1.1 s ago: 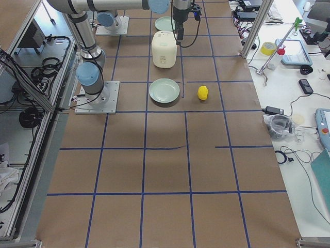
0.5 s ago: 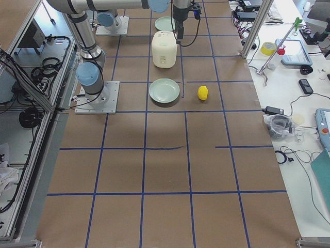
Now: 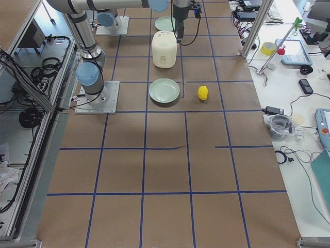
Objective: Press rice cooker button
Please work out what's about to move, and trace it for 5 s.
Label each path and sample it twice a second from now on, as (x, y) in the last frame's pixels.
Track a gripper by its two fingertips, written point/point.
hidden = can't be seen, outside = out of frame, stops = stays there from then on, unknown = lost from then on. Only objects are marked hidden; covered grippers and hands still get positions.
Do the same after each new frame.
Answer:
black robot gripper: (180, 38)/(180, 38) (180, 39)/(180, 39) (180, 40)/(180, 39) (180, 40)/(180, 40) (178, 39)/(178, 39) (175, 39)/(175, 38) (173, 38)/(173, 37) (170, 40)/(170, 39) (167, 42)/(167, 41) (165, 43)/(166, 42) (164, 44)/(165, 43)

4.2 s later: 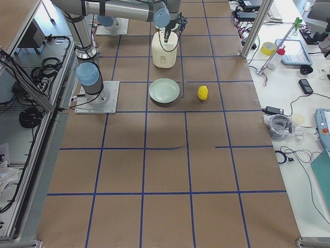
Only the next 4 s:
white rice cooker: (164, 50) (164, 50) (164, 50) (164, 49) (164, 48) (164, 44) (164, 39) stops
black robot gripper: (166, 42)/(166, 42) (165, 43)/(165, 43) (164, 44)/(165, 44) (165, 44)/(165, 43) (171, 39)/(171, 38) (175, 37)/(176, 36) (179, 37)/(180, 36) (179, 38)/(180, 37) (179, 40)/(180, 39)

